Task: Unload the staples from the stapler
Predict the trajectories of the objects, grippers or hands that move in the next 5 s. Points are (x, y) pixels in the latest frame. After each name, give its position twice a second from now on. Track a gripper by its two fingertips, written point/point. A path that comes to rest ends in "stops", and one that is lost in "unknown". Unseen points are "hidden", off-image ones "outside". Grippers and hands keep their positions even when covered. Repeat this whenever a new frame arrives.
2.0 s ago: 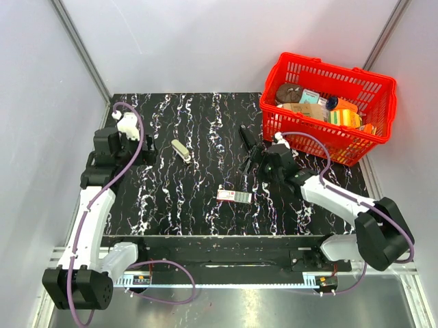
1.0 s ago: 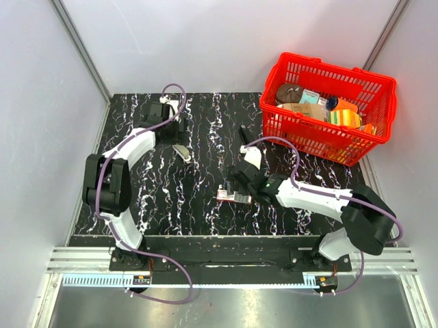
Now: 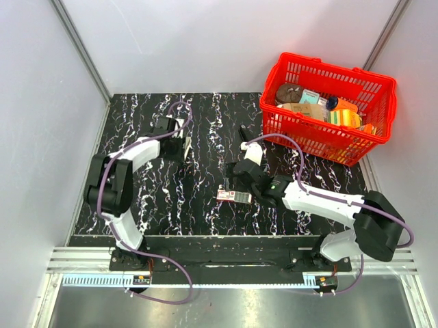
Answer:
beige stapler: (185, 149) (185, 149) (184, 150) (181, 156) (170, 174) (176, 183) (179, 185) (179, 185) (179, 185) (178, 186) (181, 188)
left gripper: (179, 163)/(187, 147) (176, 170)/(183, 154) (178, 157)/(189, 152) (175, 160)/(186, 156) (165, 177)/(175, 171) (170, 185)/(180, 181) (176, 179)/(182, 166) (142, 159)/(132, 141) (139, 174)/(131, 155) (137, 178)/(129, 159) (145, 180)/(137, 161)
right gripper: (229, 187)/(229, 169) (229, 187)/(229, 169) (229, 188)/(229, 170) (229, 188)/(229, 171) (228, 190)/(227, 172) (220, 193)/(219, 174) (208, 186)/(209, 169) (170, 185)/(185, 184) (166, 189)/(184, 189) (171, 189)/(185, 189) (174, 190)/(187, 190)

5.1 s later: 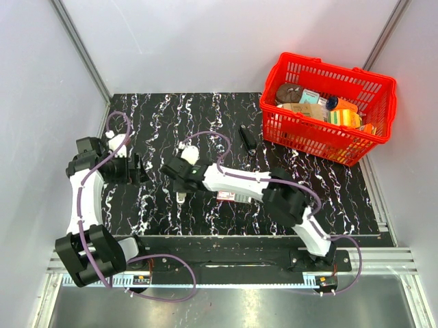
beige stapler: (181, 189) (171, 178) (166, 177) (163, 178) (162, 178) (164, 179) (168, 180) (171, 182) (168, 177) (166, 171) (183, 186)
left gripper: (148, 180)/(139, 162) (152, 190)/(144, 171) (150, 195)/(146, 178) (152, 195)/(148, 178) (151, 193)/(149, 179) (151, 187)/(150, 180) (156, 182)/(155, 177) (162, 181)/(161, 176) (161, 178)/(160, 172) (160, 189)/(161, 179) (146, 172)/(136, 161)
right gripper: (175, 191)/(188, 191) (172, 185)/(174, 174) (171, 182)/(174, 169) (168, 181)/(173, 169) (167, 181)/(173, 170) (169, 185)/(173, 174) (173, 188)/(175, 178) (180, 191)/(179, 180) (177, 185)/(175, 175) (171, 177)/(171, 167) (179, 190)/(191, 188)

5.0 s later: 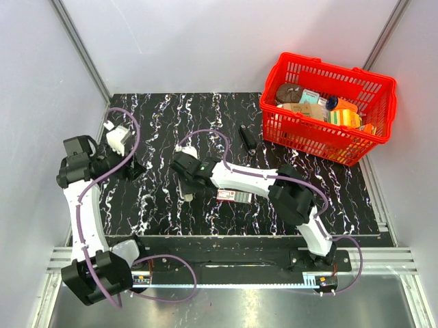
beige stapler: (185, 187) (171, 191) stops
black stapler: (247, 139) (247, 139) (247, 139) (247, 139) (247, 139) (245, 140) (240, 143) (224, 153) (211, 153) (205, 144) (205, 146)
left gripper: (145, 170)/(134, 160) (146, 163)/(131, 150) (147, 163)/(133, 151) (150, 165)/(140, 151) (159, 167)/(154, 152) (164, 171)/(162, 155) (166, 175)/(165, 159) (172, 177)/(170, 160) (183, 179)/(182, 161) (196, 176)/(194, 158) (204, 172)/(199, 154)
right gripper: (180, 191)/(192, 190) (166, 191)/(180, 189) (162, 197)/(183, 192) (180, 174)/(198, 171) (232, 136)/(250, 133) (235, 142)/(251, 139) (235, 147)/(247, 145) (219, 154)/(231, 153) (208, 155)/(217, 151) (208, 151)/(211, 141) (209, 154)/(212, 143)

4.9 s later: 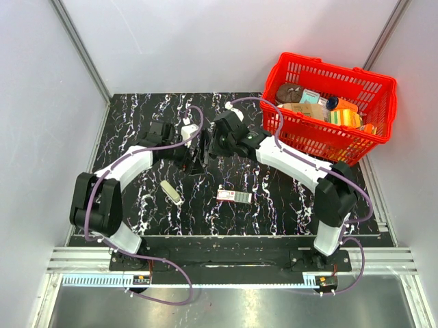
black stapler: (205, 146) (205, 146) (205, 145) (207, 150) (213, 154) (219, 156) (224, 162) (249, 172) (241, 170) (221, 159) (214, 148)
left gripper: (204, 172)/(199, 154) (203, 172)/(198, 153) (199, 169)/(195, 154) (194, 170)/(194, 159) (198, 166)/(200, 158) (205, 163)/(205, 156) (206, 166)/(203, 160) (204, 173)/(201, 165) (211, 154)/(210, 142) (215, 167)/(205, 147) (219, 169)/(207, 146)
right gripper: (209, 154)/(212, 143) (209, 154)/(212, 143) (209, 161)/(212, 148) (211, 169)/(216, 157) (219, 174)/(224, 163) (229, 177)/(232, 166) (235, 179)/(240, 167) (252, 168)/(258, 152) (245, 164)/(251, 150) (224, 158)/(227, 145) (215, 151)/(218, 138)

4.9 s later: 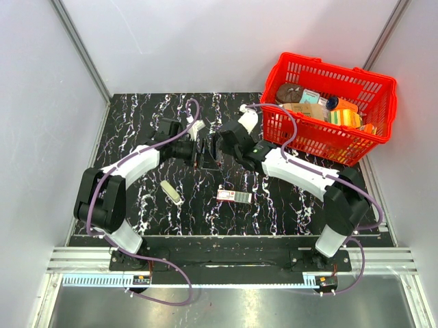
black stapler: (214, 148) (211, 146) (210, 145) (210, 145) (208, 147) (207, 151) (210, 154) (214, 166) (214, 171) (214, 174) (219, 171)
left gripper: (220, 169)/(207, 146) (216, 167)/(205, 146) (211, 166)/(203, 146) (206, 165)/(199, 151) (200, 164)/(197, 154) (193, 163)/(194, 155) (196, 162)/(196, 153) (202, 164)/(200, 156) (201, 164)/(196, 157) (199, 167)/(193, 159) (208, 166)/(204, 160)
right gripper: (216, 151)/(218, 139) (213, 148)/(215, 136) (212, 151)/(215, 139) (211, 157)/(214, 145) (210, 164)/(214, 152) (211, 174)/(216, 162) (217, 180)/(222, 169) (227, 192)/(229, 179) (233, 196)/(233, 183) (237, 200)/(237, 187) (237, 195)/(238, 182)

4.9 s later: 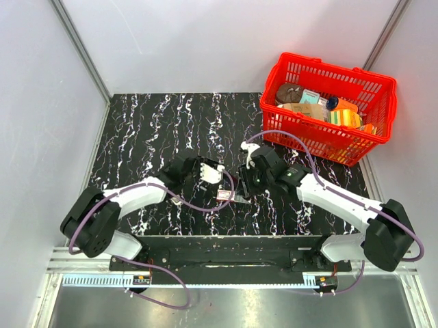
black stapler: (219, 171) (220, 171) (226, 144) (227, 138) (232, 140) (231, 141) (225, 145) stops
left gripper: (207, 165)/(203, 159) (209, 169)/(207, 163) (220, 159)/(222, 148) (214, 153)/(218, 141) (204, 166)/(209, 152) (195, 175)/(203, 160) (190, 182)/(199, 169) (189, 190)/(199, 177) (193, 198)/(203, 185) (199, 204)/(209, 192) (200, 205)/(208, 194)
right gripper: (237, 195)/(238, 182) (235, 190)/(237, 177) (231, 156)/(232, 144) (227, 150)/(232, 140) (230, 143)/(240, 143) (228, 143)/(239, 142) (220, 148)/(231, 148) (216, 149)/(228, 149) (238, 156)/(238, 138) (254, 188)/(257, 171) (256, 187)/(259, 171)

